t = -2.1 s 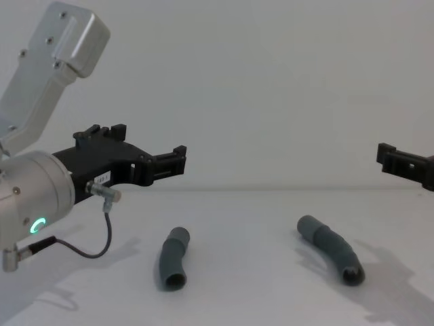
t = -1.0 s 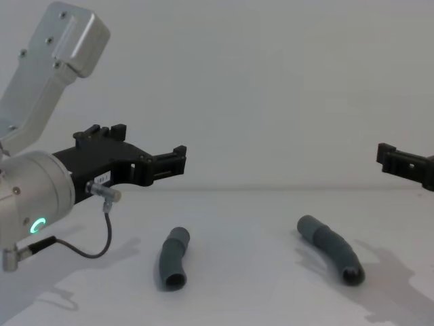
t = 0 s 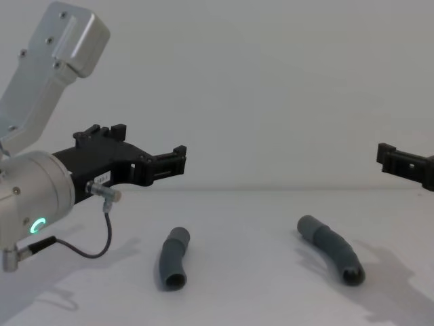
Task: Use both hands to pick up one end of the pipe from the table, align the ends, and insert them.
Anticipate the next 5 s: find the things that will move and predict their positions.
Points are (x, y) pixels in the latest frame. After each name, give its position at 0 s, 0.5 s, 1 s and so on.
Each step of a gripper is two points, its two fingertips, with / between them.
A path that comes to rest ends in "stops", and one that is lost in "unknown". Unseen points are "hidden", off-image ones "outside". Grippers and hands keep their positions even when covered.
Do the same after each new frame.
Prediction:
robot's left gripper: (124, 129)/(180, 152) (124, 128)/(181, 151) (127, 131)/(183, 148) (142, 160)/(196, 174) (156, 176)/(209, 194) (152, 190)/(205, 211) (147, 214)/(202, 233) (141, 231)/(199, 246) (139, 241)/(196, 254) (139, 246)/(196, 259) (146, 249)/(193, 259)

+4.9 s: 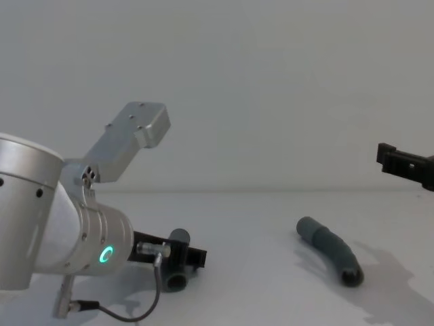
gray hose with white connector: (175, 259) (174, 259) (173, 259) (172, 259) (169, 257) (166, 254) (158, 225) (168, 150) (186, 107) (206, 92) (208, 116)
robot's left gripper: (145, 248)/(194, 259) (148, 250)/(190, 259) (150, 251)/(187, 259) (152, 252)/(184, 259) (155, 252)/(181, 258) (157, 253)/(178, 258) (151, 219)/(169, 222) (164, 140)/(180, 141) (188, 100)/(202, 102) (211, 89)/(222, 92) (222, 106)/(229, 112)
robot's right gripper: (380, 150)/outside (380, 150)/outside (380, 150)/outside (380, 150)/outside (380, 150)/outside (380, 150)/outside (379, 150)/outside (379, 150)/outside (380, 151)/outside (369, 161)/(430, 153) (337, 171)/(395, 162)

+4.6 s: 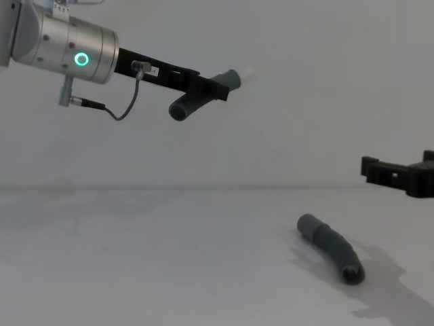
gray hose with white connector: (210, 90) (208, 122) (208, 147) (215, 143) (222, 139) (211, 148) (196, 159) (186, 166) stops
robot's left gripper: (214, 90)/(225, 93) (221, 112)/(228, 119) (216, 151)/(221, 161) (231, 135)/(235, 147) (240, 130)/(242, 144) (214, 154)/(215, 169) (203, 162)/(202, 177) (200, 162)/(198, 178) stops
robot's right gripper: (363, 164)/(422, 155) (333, 172)/(390, 163) (320, 176)/(378, 167) (312, 189)/(369, 179) (308, 200)/(365, 189) (309, 212)/(366, 199) (309, 225)/(366, 211) (309, 237)/(366, 223) (295, 219)/(350, 207) (291, 222)/(342, 210) (298, 229)/(349, 219)

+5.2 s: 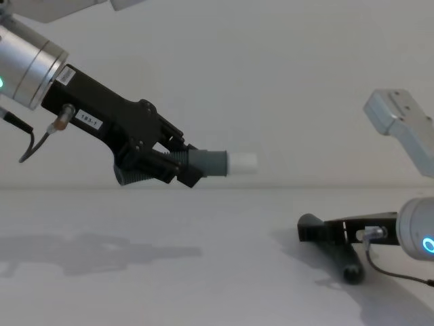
gray corrugated hose: (333, 247) (336, 246) (340, 245) (341, 244) (341, 244) (341, 244) (341, 244) (341, 244) (341, 244) (339, 243) (338, 228)
robot's right gripper: (300, 231)/(350, 221) (306, 231)/(344, 225) (318, 230)/(334, 227) (320, 230)/(333, 228) (320, 230)/(333, 228) (320, 230)/(333, 228) (320, 230)/(333, 228) (320, 230)/(333, 228) (320, 230)/(333, 228) (319, 230)/(333, 228) (308, 215)/(321, 211)

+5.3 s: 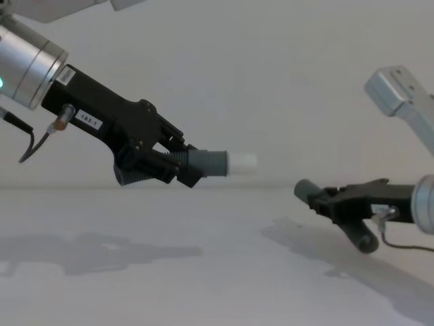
gray corrugated hose: (338, 214) (389, 214) (430, 215) hidden hidden hidden hidden hidden (431, 158) (405, 149) (395, 145)
robot's right gripper: (311, 198)/(322, 193) (348, 193)/(356, 184) (412, 216)/(416, 203) outside outside outside outside outside (405, 168)/(398, 150) (374, 160)/(367, 143) (362, 155)/(355, 137)

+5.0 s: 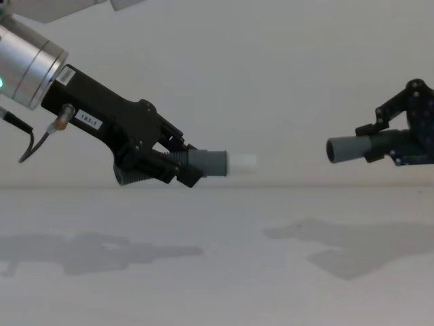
gray corrugated hose: (395, 145) (379, 143) (363, 142) (347, 142) (336, 149) (330, 155) (327, 156) (327, 158) (321, 156) (317, 156) (316, 152)
robot's right gripper: (362, 155)/(355, 137) (357, 154)/(350, 136) (338, 152)/(331, 133) (312, 150)/(306, 130) (300, 159)/(294, 139) (293, 167)/(287, 148) (292, 164)/(286, 145) (291, 168)/(284, 149) (284, 166)/(278, 146) (280, 165)/(274, 145) (281, 161)/(275, 142)

